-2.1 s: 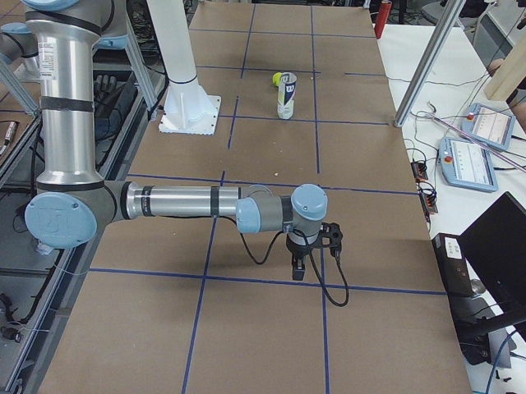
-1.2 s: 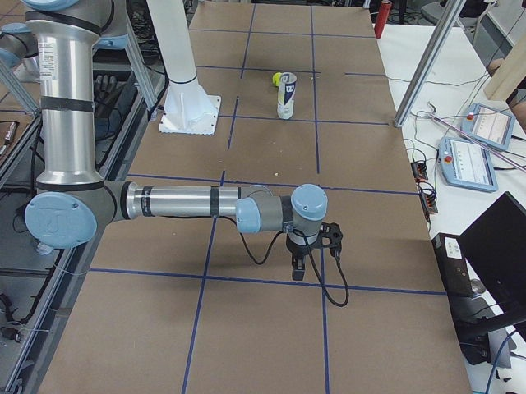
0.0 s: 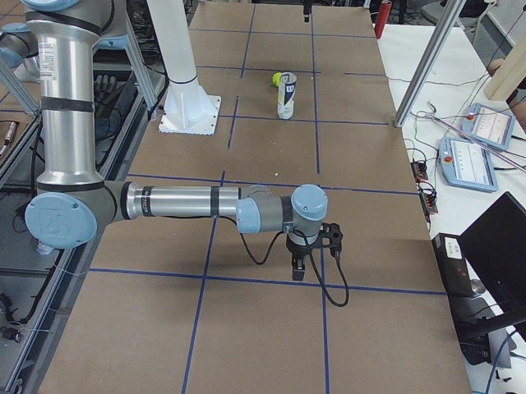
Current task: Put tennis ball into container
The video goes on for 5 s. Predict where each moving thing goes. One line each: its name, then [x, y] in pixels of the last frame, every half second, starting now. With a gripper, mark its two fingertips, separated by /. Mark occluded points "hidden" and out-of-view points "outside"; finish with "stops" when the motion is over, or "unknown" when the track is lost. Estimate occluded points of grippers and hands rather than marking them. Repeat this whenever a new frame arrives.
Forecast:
yellow tennis ball: [279, 80] [279, 80] [279, 80] [279, 80] [279, 80] [279, 80] [279, 80] [279, 80] [279, 80] [280, 73] [283, 58]
robot's left gripper: [306, 18]/[304, 26] [297, 34]/[295, 42] [285, 51]/[286, 61] [282, 63]/[284, 72] [280, 69]/[281, 78] [278, 73]/[279, 82] [279, 75]/[280, 85] [279, 76]/[280, 85] [279, 76]/[280, 85] [279, 76]/[280, 82] [286, 54]/[287, 60]

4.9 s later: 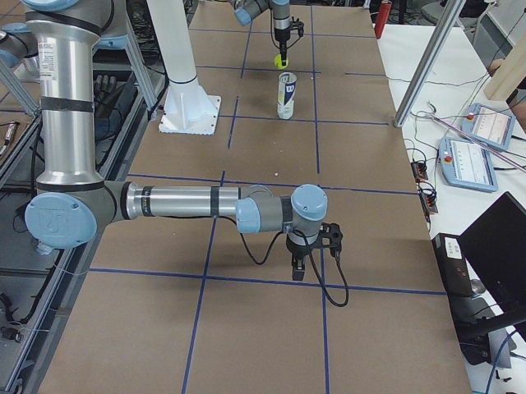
yellow tennis ball: [281, 62] [298, 29] [294, 33] [291, 46] [287, 61] [287, 65] [288, 67] [289, 69] [289, 74] [287, 85] [287, 85]
robot's left gripper: [284, 57]/[284, 63] [300, 27]/[300, 34] [297, 30]/[298, 35] [288, 53]/[291, 59] [288, 62]/[290, 69] [288, 65]/[290, 71] [290, 68]/[292, 74] [291, 70]/[293, 76] [289, 66]/[292, 75] [287, 60]/[289, 68] [298, 44]/[296, 52]

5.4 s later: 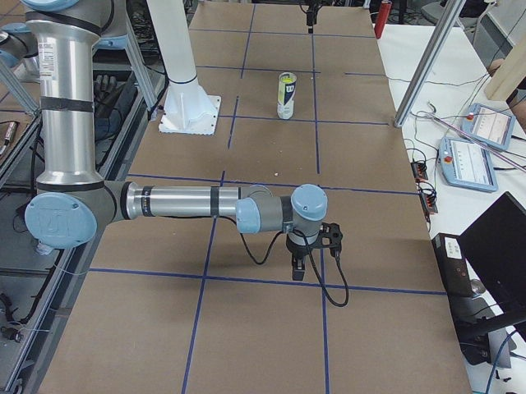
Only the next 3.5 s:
robot's left gripper: [316, 19]/[312, 27] outside outside stops

